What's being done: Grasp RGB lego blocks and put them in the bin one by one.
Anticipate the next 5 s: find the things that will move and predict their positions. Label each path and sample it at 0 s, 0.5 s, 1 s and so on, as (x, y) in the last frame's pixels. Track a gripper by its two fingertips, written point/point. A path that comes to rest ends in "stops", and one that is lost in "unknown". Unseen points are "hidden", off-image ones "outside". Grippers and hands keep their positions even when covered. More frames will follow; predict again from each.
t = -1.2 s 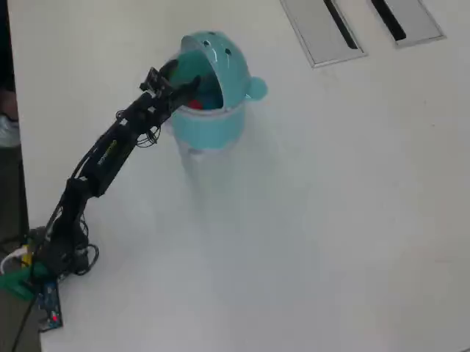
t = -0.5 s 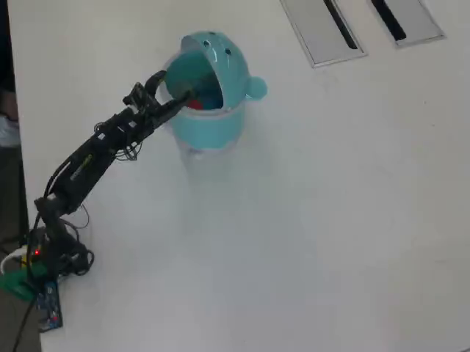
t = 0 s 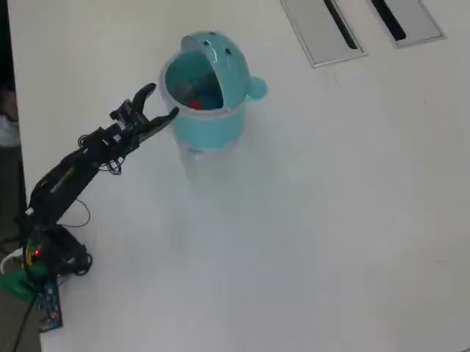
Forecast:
gripper: (162, 82)/(176, 100) (158, 102)/(170, 121) (155, 120)/(166, 140) (161, 145)/(170, 164) (163, 171)/(169, 188) (159, 192)/(163, 208) (154, 199)/(157, 214) (155, 203)/(157, 218) (158, 218)/(153, 229) (155, 223)/(148, 233) (154, 227)/(144, 237)

